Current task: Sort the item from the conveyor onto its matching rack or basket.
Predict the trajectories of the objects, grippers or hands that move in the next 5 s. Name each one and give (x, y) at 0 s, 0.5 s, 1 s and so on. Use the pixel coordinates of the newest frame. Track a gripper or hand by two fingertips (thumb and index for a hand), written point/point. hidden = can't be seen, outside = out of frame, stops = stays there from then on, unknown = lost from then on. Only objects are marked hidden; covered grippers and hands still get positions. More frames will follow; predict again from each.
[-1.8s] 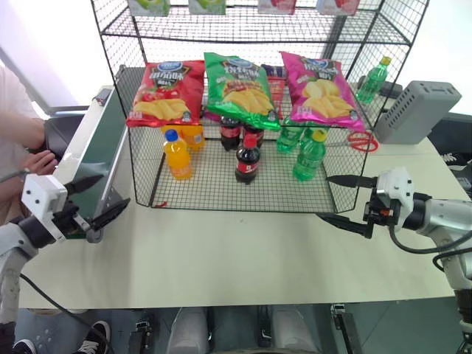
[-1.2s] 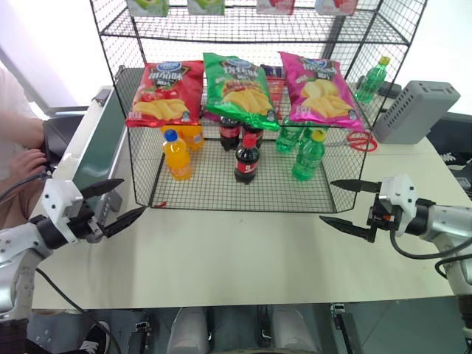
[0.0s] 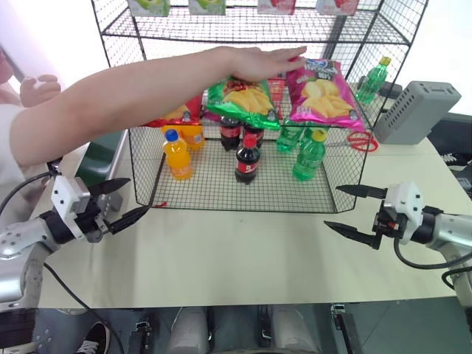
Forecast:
pink chip bag: (322, 91) (275, 89) (73, 59) (35, 70) (90, 71) (123, 79) (110, 96) (93, 117) (81, 143) (65, 174) (49, 199)
left gripper: (131, 179)/(150, 206) (132, 179)/(152, 206) (133, 180)/(154, 206) (132, 180)/(152, 207) (128, 183)/(150, 207) (123, 180)/(146, 204) (108, 187)/(135, 209) (73, 191)/(108, 217) (22, 225)/(54, 242) (0, 236)/(32, 248) (6, 229)/(36, 240)
right gripper: (336, 187)/(324, 222) (334, 183)/(321, 218) (329, 179)/(317, 215) (325, 180)/(313, 215) (318, 179)/(308, 215) (314, 178)/(305, 215) (299, 177)/(292, 213) (271, 176)/(266, 213) (241, 196)/(242, 237) (230, 203)/(232, 245) (237, 195)/(238, 236)
hand on the right: (288, 59)/(307, 48) (243, 47)/(253, 38) (16, 15)/(21, 1) (15, 23)/(29, 18) (64, 52)/(79, 55) (99, 85)/(105, 71) (48, 119)/(56, 121) (36, 131)/(42, 136) (42, 136)/(49, 142) (43, 139)/(52, 145) (43, 140)/(51, 145)
hand on the left: (31, 79)/(41, 77) (24, 76)/(35, 74) outside (38, 74)/(51, 70) (43, 61)/(56, 56) (7, 50)/(17, 43) outside outside outside outside outside

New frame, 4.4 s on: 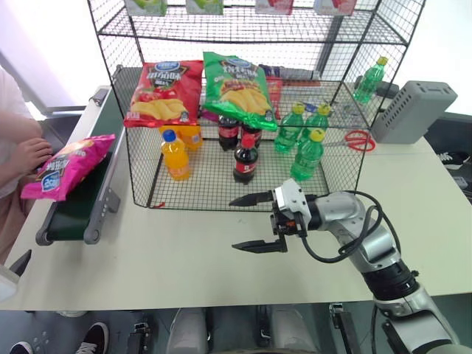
pink chip bag: (69, 167) (50, 199) (46, 199) (44, 185) (47, 186) (89, 220) (176, 209) (211, 196) (217, 196) (232, 191) (263, 169)
left gripper: (0, 237)/(31, 249) (0, 231)/(36, 244) (32, 220)/(37, 226) (21, 197)/(25, 201) (20, 186)/(23, 191) (52, 198)/(51, 203) (133, 181)/(131, 186) (165, 163)/(163, 168) (172, 158)/(170, 163) (161, 162)/(161, 170) (161, 164)/(170, 183)
right gripper: (229, 204)/(232, 246) (235, 197)/(236, 237) (246, 189)/(244, 228) (249, 188)/(246, 225) (252, 185)/(249, 223) (252, 193)/(251, 230) (250, 202)/(253, 237) (243, 212)/(246, 249) (238, 209)/(238, 239) (252, 208)/(252, 218) (288, 181)/(289, 186)

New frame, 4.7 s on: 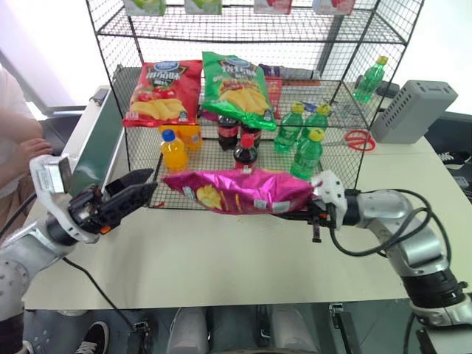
pink chip bag: (242, 191) (278, 154) (314, 116) (324, 97) (327, 83) (313, 90) (309, 94) (314, 100) (312, 98) (313, 95) (309, 92)
left gripper: (153, 170)/(158, 183) (167, 161)/(178, 183) (180, 152)/(198, 182) (181, 153)/(203, 184) (184, 152)/(205, 183) (181, 153)/(204, 181) (182, 154)/(204, 183) (183, 155)/(204, 184) (181, 159)/(204, 187) stops
right gripper: (265, 206)/(267, 212) (304, 163)/(303, 169) (342, 120)/(339, 126) (343, 105)/(339, 109) (344, 91)/(340, 95) (355, 91)/(321, 109) (361, 84)/(324, 113) (364, 84)/(328, 117) (358, 81)/(326, 117) (350, 85)/(327, 118) (338, 94)/(325, 112)

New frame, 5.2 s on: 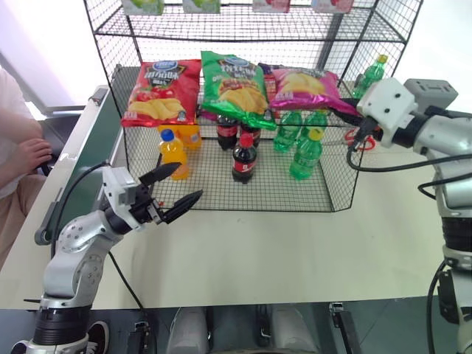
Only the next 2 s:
pink chip bag: (308, 90) (310, 88) (313, 90) (316, 93) (317, 94)
left gripper: (181, 163)/(203, 191) (181, 163)/(204, 191) (174, 166)/(196, 193) (167, 169)/(189, 195) (156, 176)/(179, 199)
right gripper: (332, 98)/(325, 107) (328, 96)/(324, 101) (328, 115)/(320, 129) (327, 133)/(316, 156) (311, 170)/(301, 193)

